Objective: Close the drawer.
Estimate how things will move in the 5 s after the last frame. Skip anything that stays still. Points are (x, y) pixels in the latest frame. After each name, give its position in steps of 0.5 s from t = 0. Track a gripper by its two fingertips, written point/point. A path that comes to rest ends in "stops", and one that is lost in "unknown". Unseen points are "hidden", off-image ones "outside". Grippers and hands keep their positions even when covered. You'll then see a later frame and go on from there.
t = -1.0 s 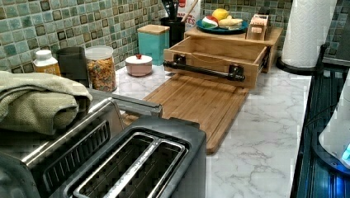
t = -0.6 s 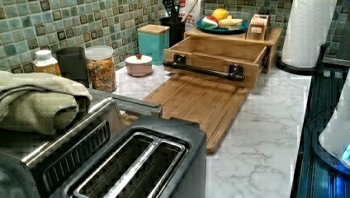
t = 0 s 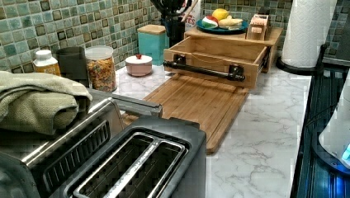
wooden drawer with black handle: (215, 61) (215, 61) (215, 61) (215, 61) (216, 61) (218, 59) (222, 55) (225, 53) (226, 52) stops
black robot gripper: (173, 35)/(174, 34) (178, 51)/(180, 49) (184, 68)/(186, 67) (191, 86)/(192, 84) (199, 84)/(200, 82) (204, 78)/(206, 77) (208, 74)/(209, 72) (211, 70)/(213, 68) (216, 66)/(217, 64) (220, 61)/(222, 59) (221, 60)/(223, 59)

